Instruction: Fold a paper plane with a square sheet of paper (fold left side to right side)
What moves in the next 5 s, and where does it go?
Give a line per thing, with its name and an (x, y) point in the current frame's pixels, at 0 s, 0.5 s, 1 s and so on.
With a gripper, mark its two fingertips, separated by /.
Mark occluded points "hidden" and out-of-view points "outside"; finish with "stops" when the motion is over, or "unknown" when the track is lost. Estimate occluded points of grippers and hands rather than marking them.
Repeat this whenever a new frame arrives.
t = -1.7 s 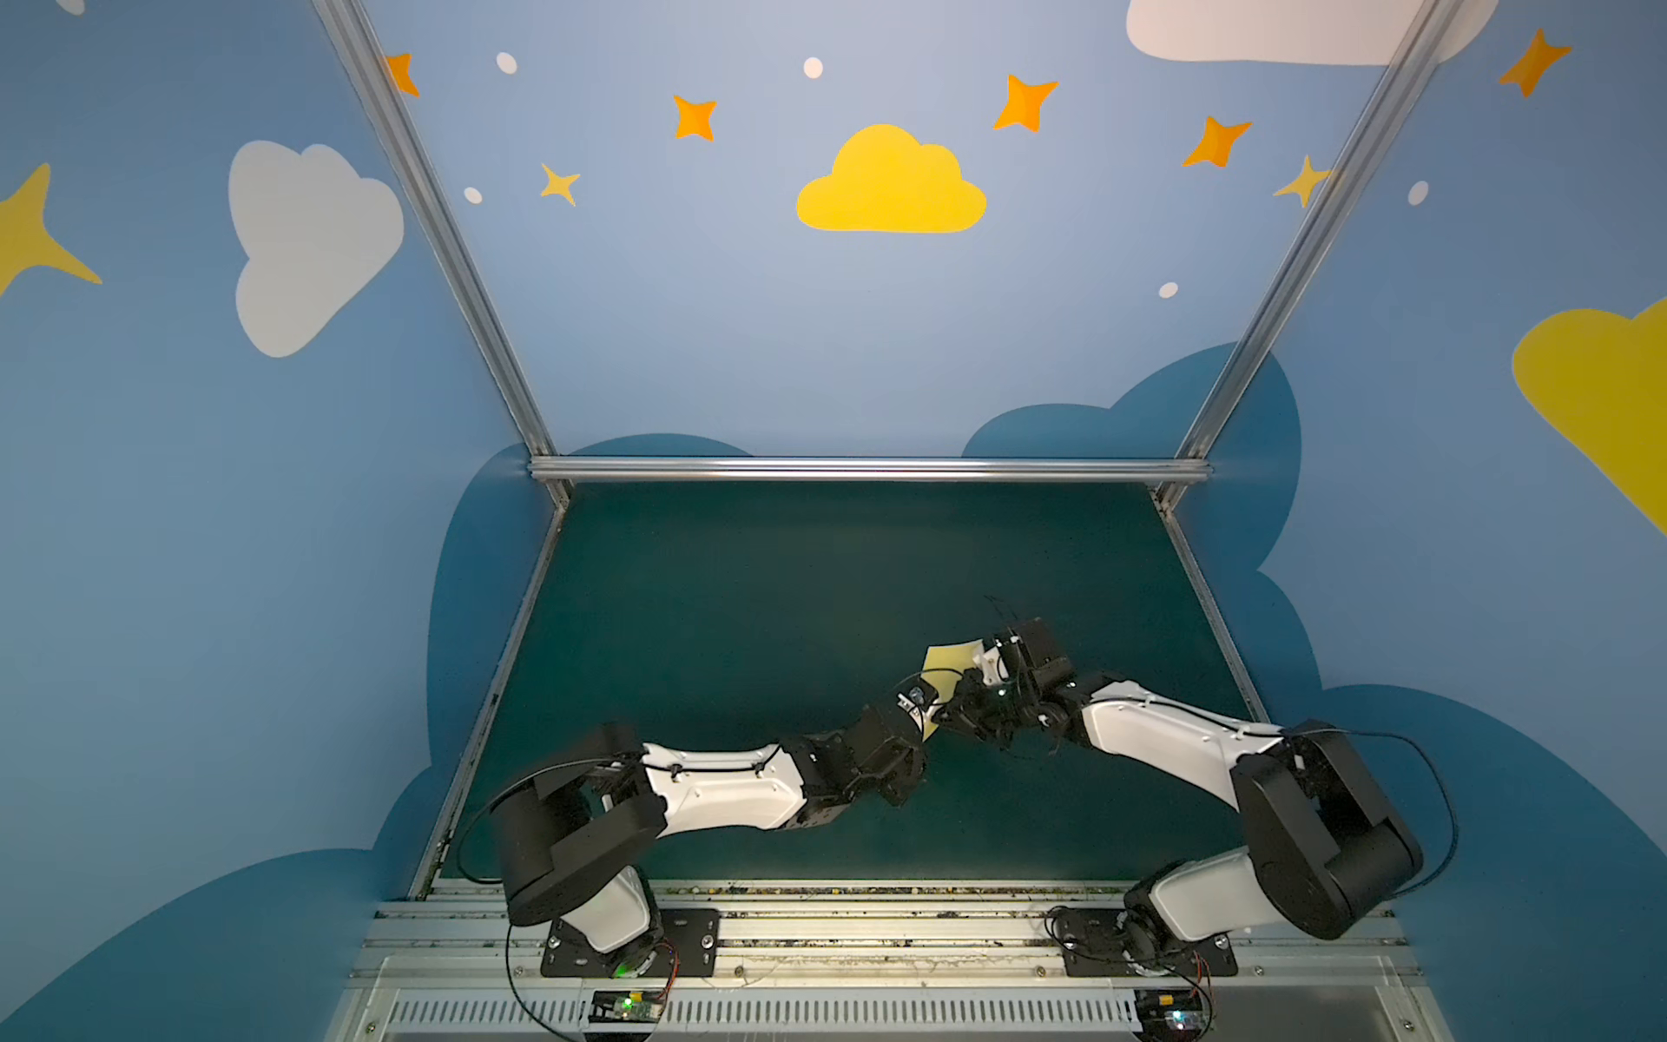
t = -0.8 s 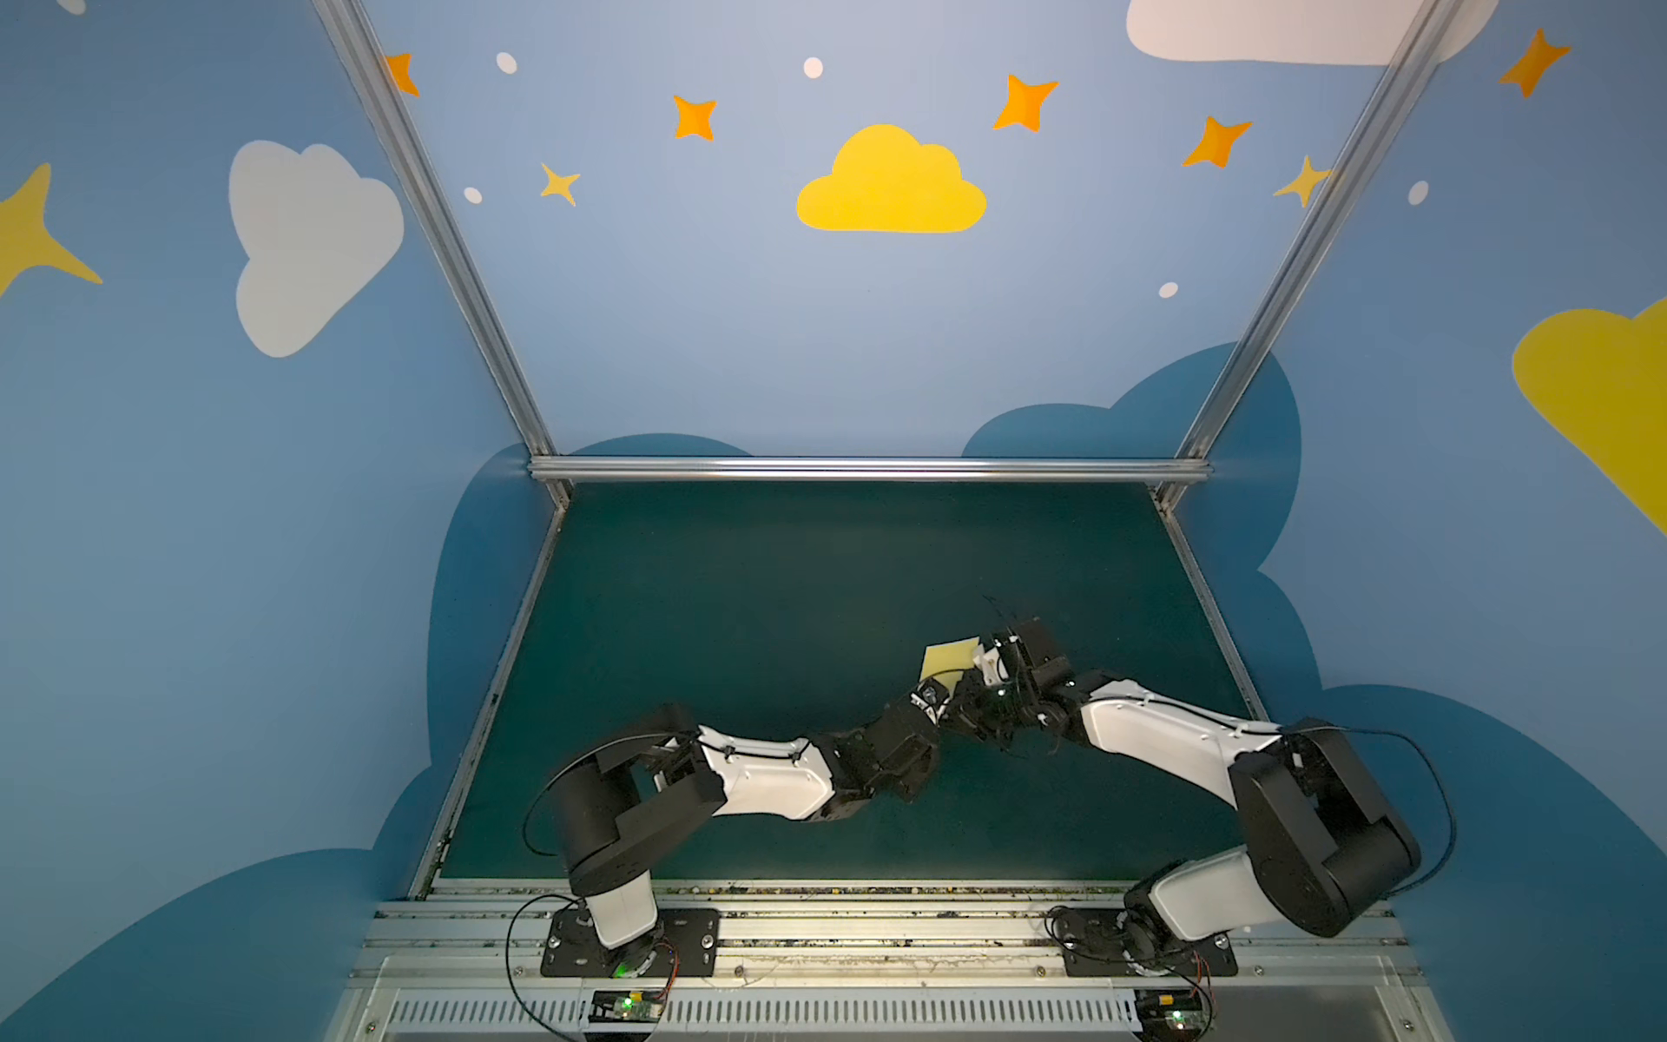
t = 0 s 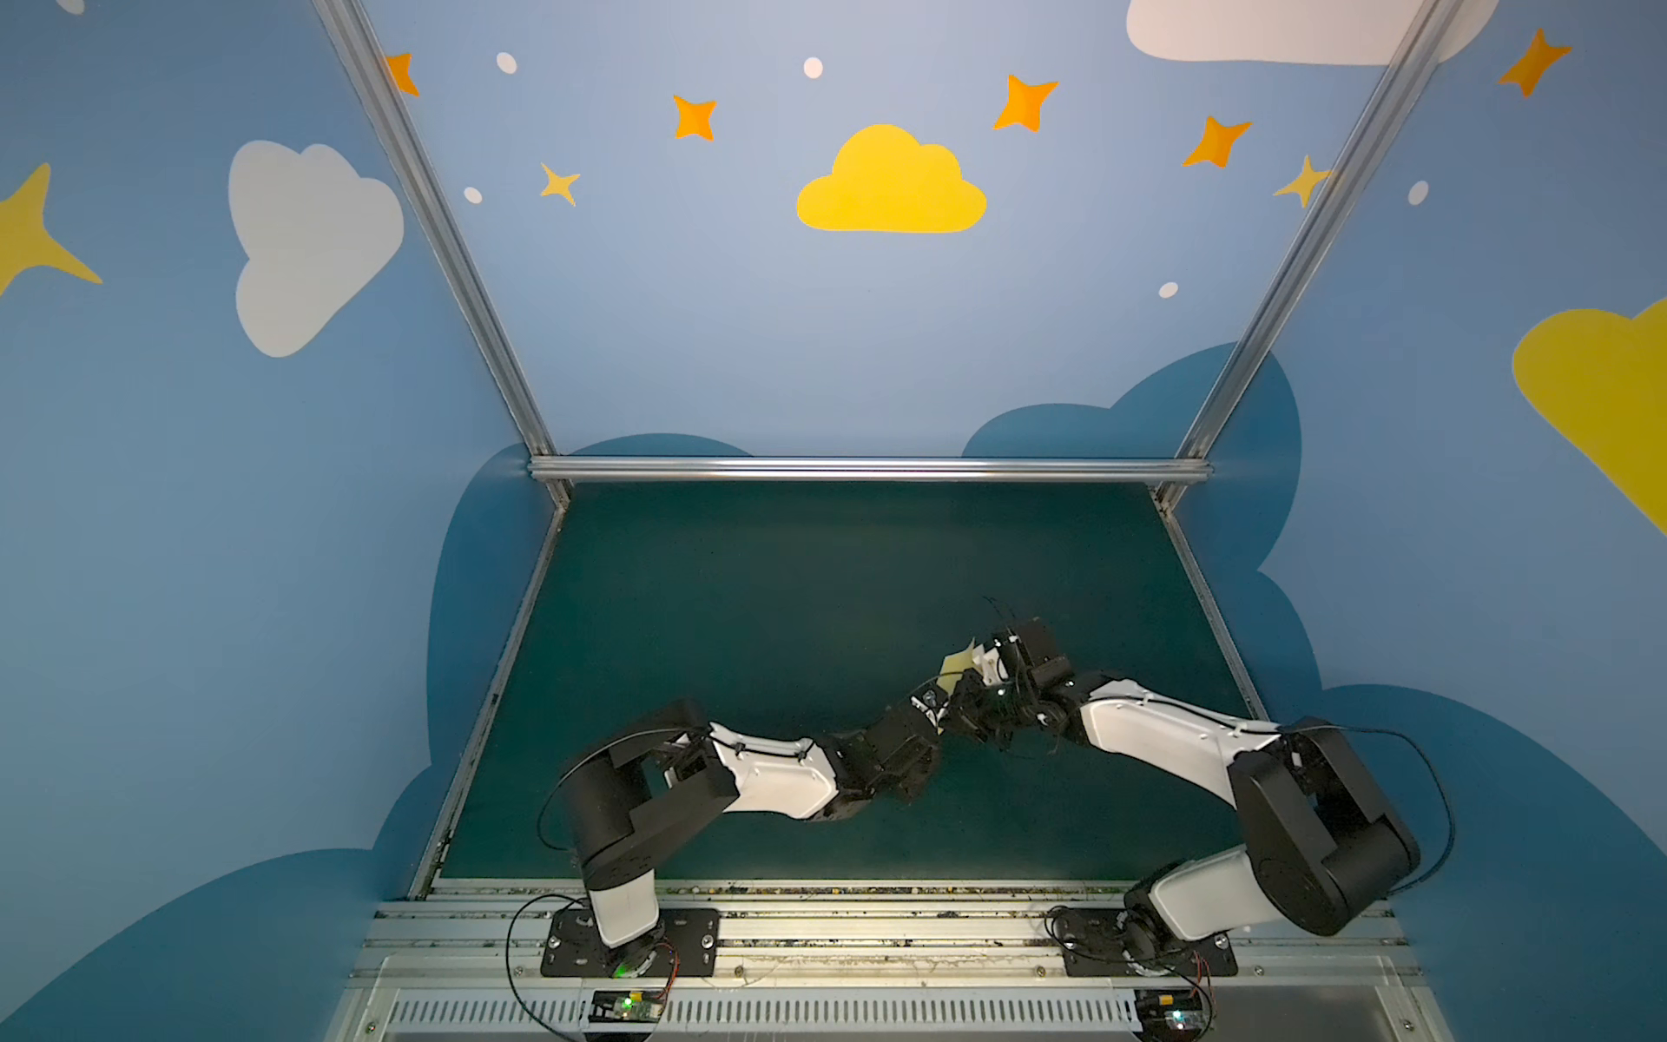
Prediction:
robot's right gripper: (931, 716)/(935, 719) (955, 698)/(976, 720) (958, 747)/(966, 754) (964, 736)/(968, 739) (947, 752)/(947, 752) (940, 735)/(940, 735) (942, 731)/(942, 731) (967, 715)/(968, 715) (983, 738)/(984, 738) stops

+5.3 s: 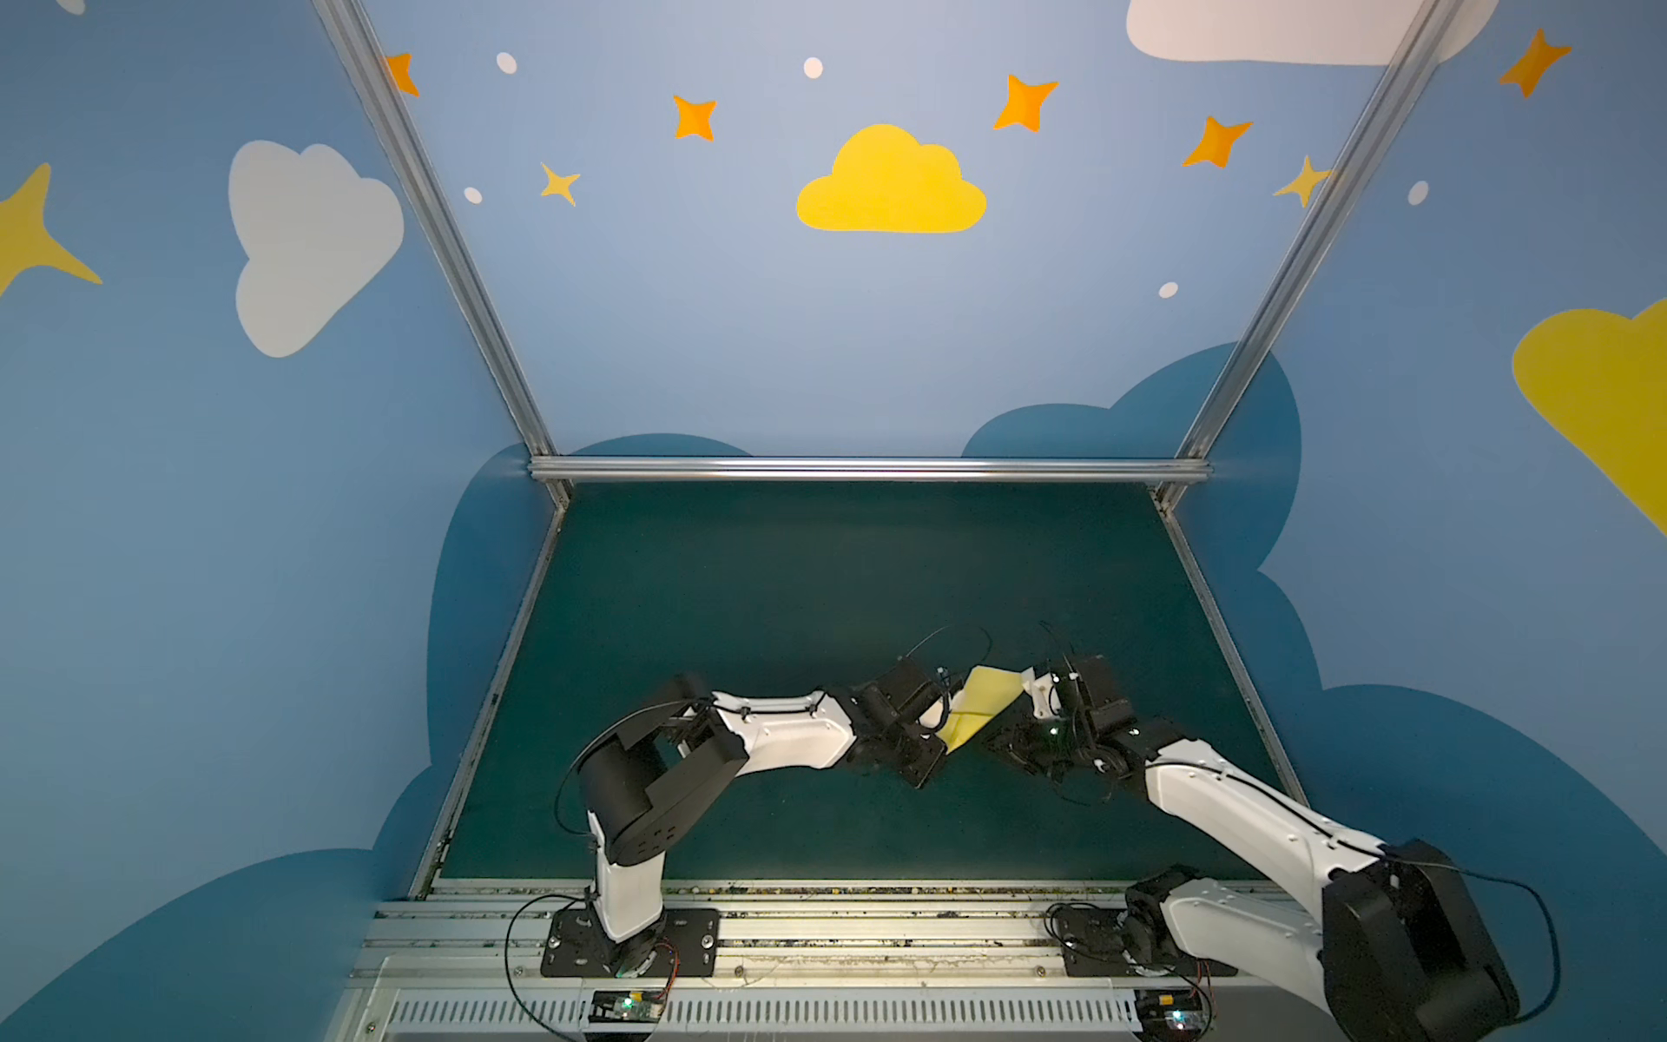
robot's left gripper: (931, 751)/(944, 763) (930, 742)/(942, 753) (924, 731)/(935, 741) (975, 753)/(979, 757) (964, 758)/(968, 761) (961, 750)/(965, 753) (967, 717)/(971, 720) (959, 716)/(963, 718) (944, 722)/(955, 729) (936, 729)/(936, 729) (936, 729)/(936, 729)
robot's right gripper: (982, 742)/(982, 742) (981, 742)/(981, 742) (986, 743)/(1003, 757) (995, 753)/(1017, 774) (988, 743)/(1006, 763) (982, 736)/(996, 751) (982, 736)/(996, 750) (979, 727)/(991, 740) (991, 736)/(1004, 750) (973, 746)/(974, 746) (939, 721)/(939, 721)

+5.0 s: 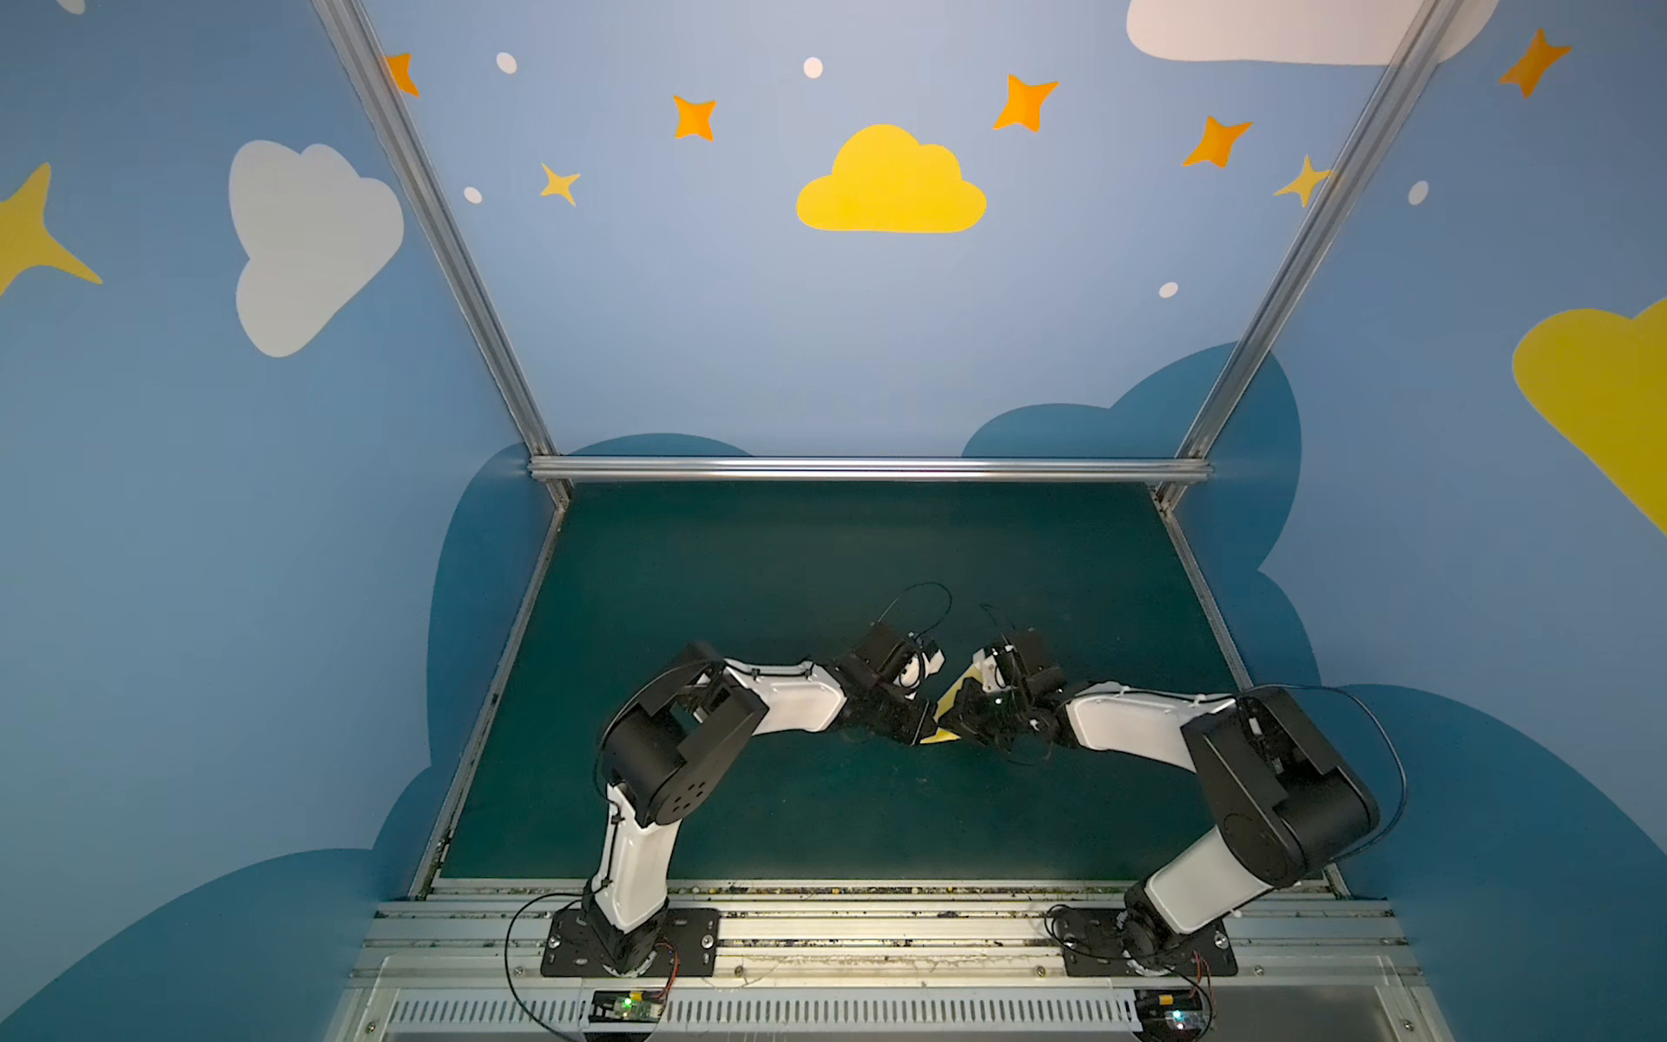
robot's left gripper: (935, 729)/(936, 729) (935, 729)/(935, 729) (935, 729)/(935, 729) (934, 729)/(935, 729) (935, 729)/(935, 729) (924, 731)/(941, 745) (935, 758)/(950, 777) (929, 756)/(940, 772) (926, 750)/(937, 765) (924, 753)/(929, 761) (937, 773)/(937, 773)
robot's right gripper: (939, 722)/(939, 722) (960, 737)/(960, 737) (1013, 746)/(1026, 759) (987, 729)/(999, 746) (984, 732)/(985, 733) (986, 738)/(986, 738) (975, 743)/(975, 743) (973, 746)/(973, 746) (973, 748)/(974, 748) (972, 747)/(972, 747) (970, 702)/(990, 719)

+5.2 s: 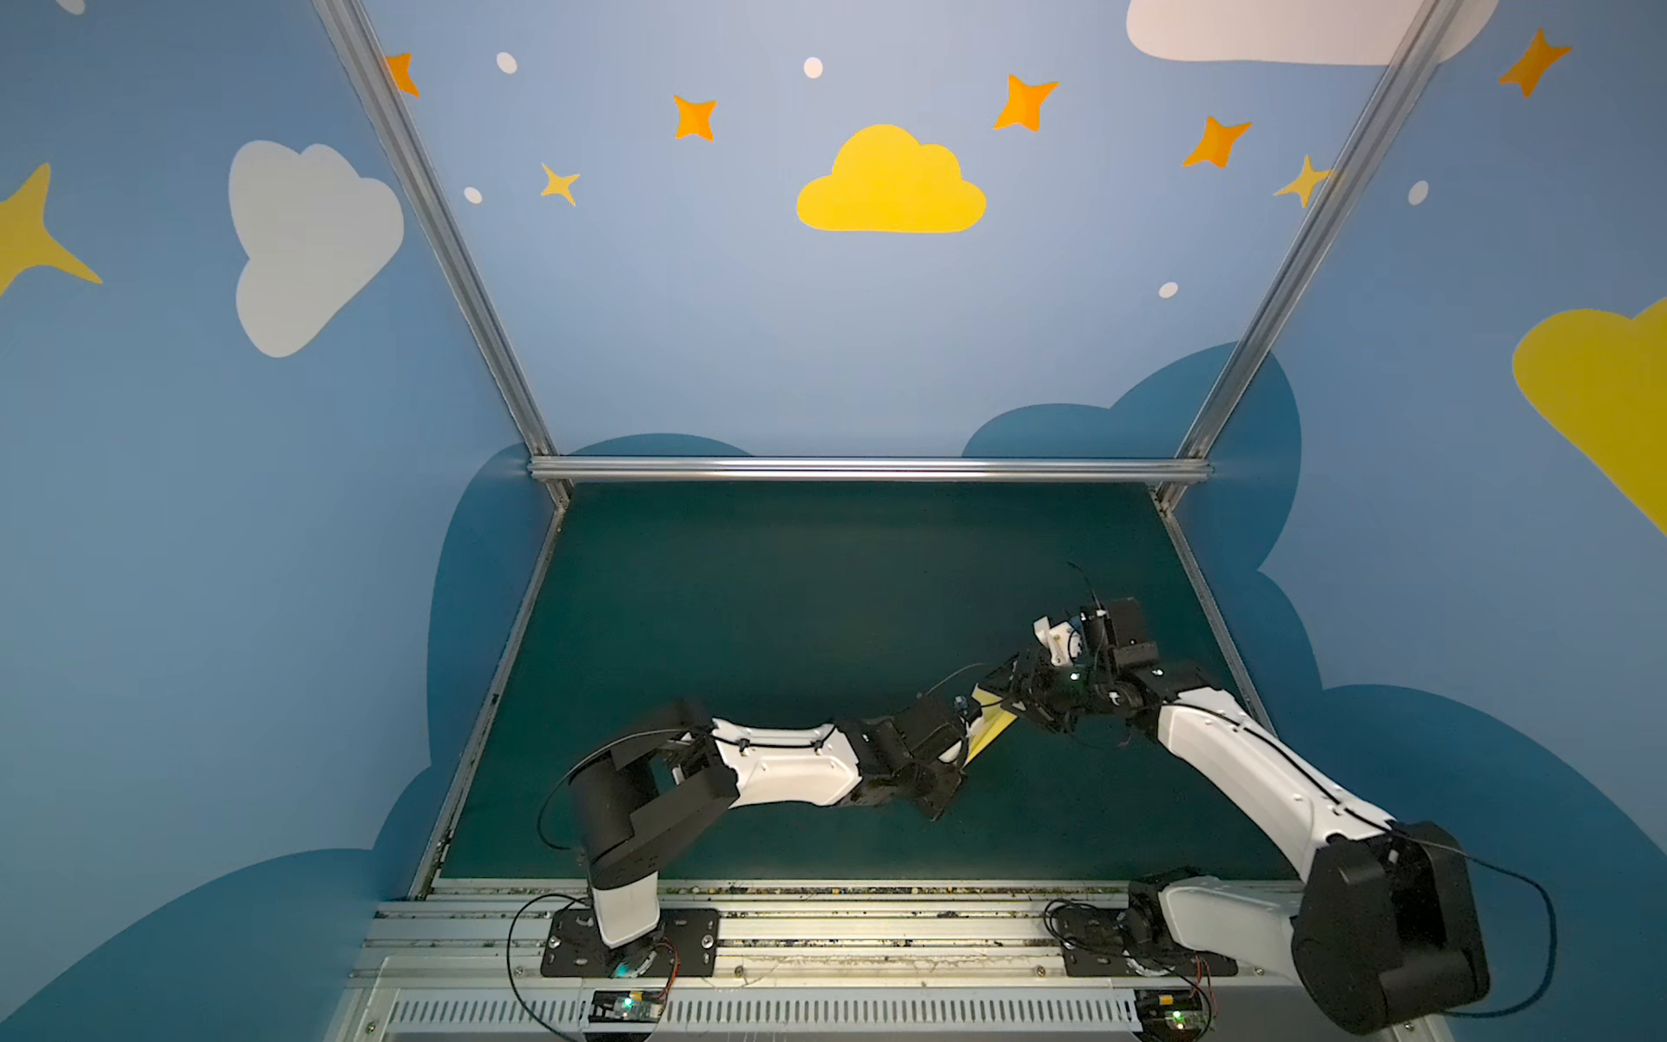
robot's right gripper: (980, 682)/(1000, 700) (990, 748)/(1000, 758) (964, 762)/(964, 762) (952, 751)/(952, 751) stops

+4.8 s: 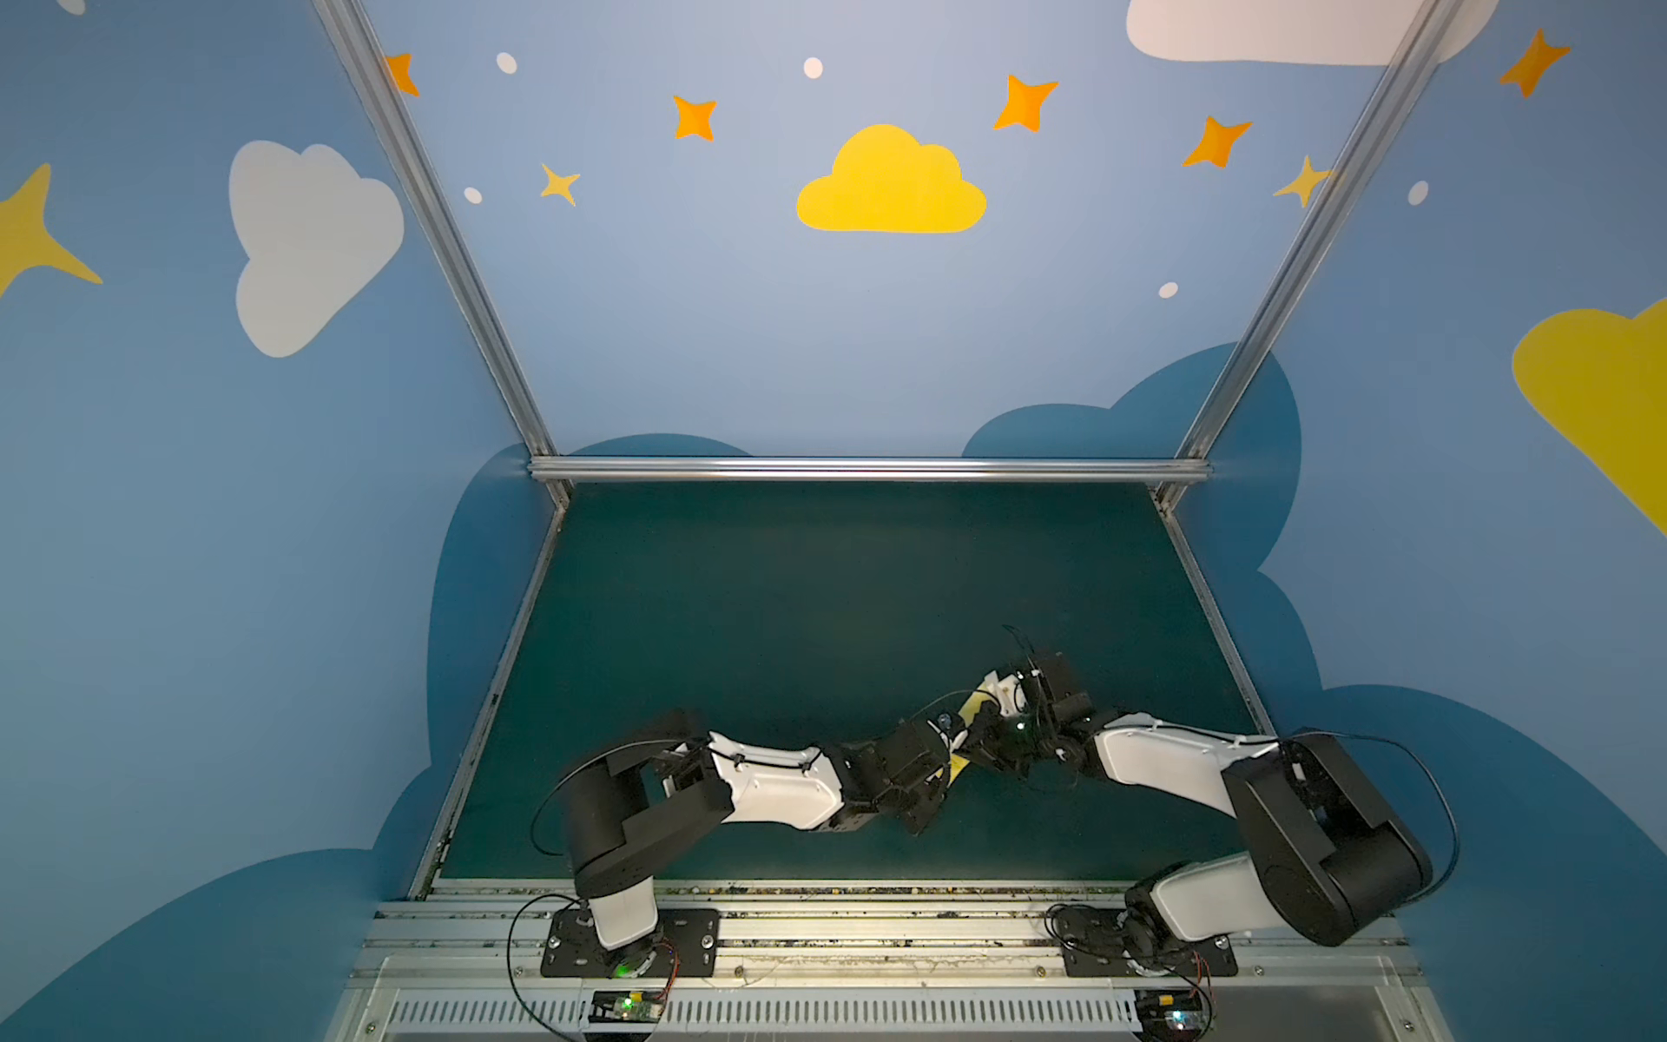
robot's left gripper: (933, 783)/(938, 788) (934, 783)/(934, 784) (934, 783)/(934, 783) (934, 783)/(934, 783) (928, 771)/(942, 788) (931, 768)/(943, 784) (936, 768)/(948, 785) (930, 767)/(942, 783) (932, 764)/(934, 765) (929, 766)/(929, 767) (901, 784)/(903, 785)
robot's right gripper: (950, 745)/(950, 745) (952, 737)/(952, 737) (954, 751)/(973, 766) (969, 767)/(969, 767) (961, 748)/(961, 748) (961, 753)/(961, 753) (959, 751)/(959, 751) (955, 747)/(955, 747) (953, 746)/(953, 746) (962, 709)/(983, 731) (953, 752)/(970, 767)

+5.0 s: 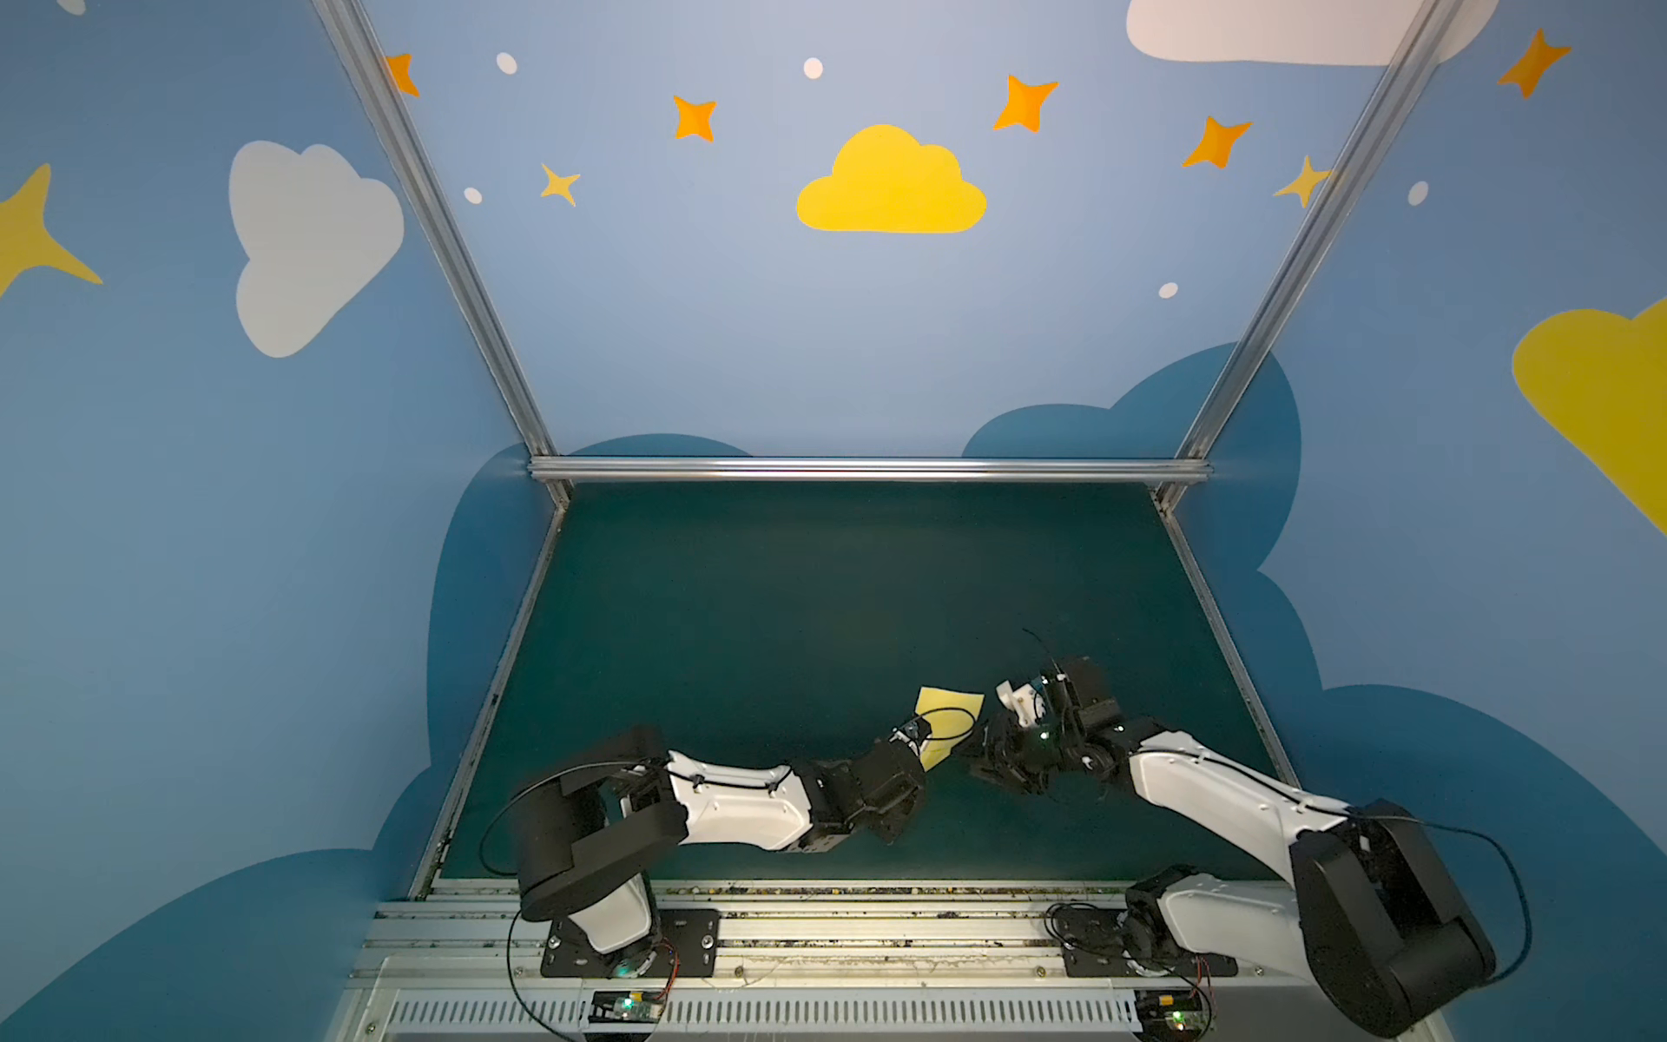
robot's left gripper: (901, 784)/(903, 785) (894, 780)/(906, 791) (896, 777)/(907, 788) (886, 764)/(908, 785) (905, 751)/(929, 778) (900, 752)/(921, 779) (901, 748)/(911, 761) (895, 735)/(911, 754) (899, 707)/(908, 715) stops
robot's right gripper: (953, 752)/(970, 767) (944, 750)/(964, 766) (944, 749)/(965, 765) (945, 749)/(964, 764) (951, 754)/(953, 755) (950, 746)/(950, 746) (951, 744)/(951, 744) (952, 738)/(957, 742) (946, 742)/(966, 758) (935, 735)/(956, 754) (940, 735)/(940, 735)

